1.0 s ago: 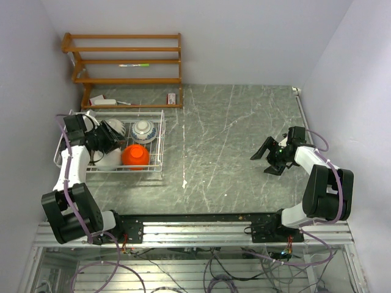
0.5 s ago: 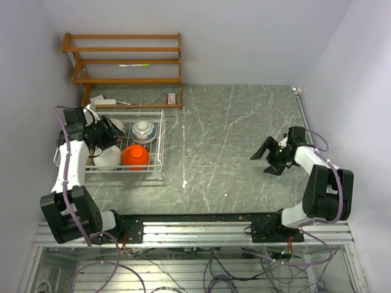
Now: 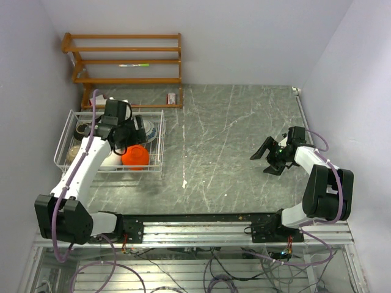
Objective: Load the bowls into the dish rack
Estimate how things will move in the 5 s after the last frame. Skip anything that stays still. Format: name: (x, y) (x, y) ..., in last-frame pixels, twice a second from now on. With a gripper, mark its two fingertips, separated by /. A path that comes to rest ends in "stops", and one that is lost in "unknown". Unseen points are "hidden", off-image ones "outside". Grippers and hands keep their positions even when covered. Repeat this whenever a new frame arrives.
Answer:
orange bowl: (135, 157) (135, 157) (135, 157) (136, 156) (137, 155) (139, 154) (142, 153) (144, 156) stops
robot's left gripper: (129, 144)/(146, 140) (129, 149)/(149, 146) (128, 153)/(146, 152) (129, 152)/(145, 152) (131, 151)/(144, 150) (132, 151)/(144, 150) (136, 147)/(147, 146) (137, 153)/(150, 152) (132, 151)/(153, 148) (136, 126)/(158, 123) (138, 117)/(160, 115)
robot's right gripper: (251, 158)/(264, 170) (251, 159)/(263, 171) (251, 159)/(263, 171) (250, 160)/(263, 172) (250, 160)/(262, 172) (250, 160)/(262, 172) (250, 160)/(262, 172) (250, 160)/(262, 172) (250, 161)/(263, 173) (229, 135)/(247, 141) (200, 124)/(220, 122)

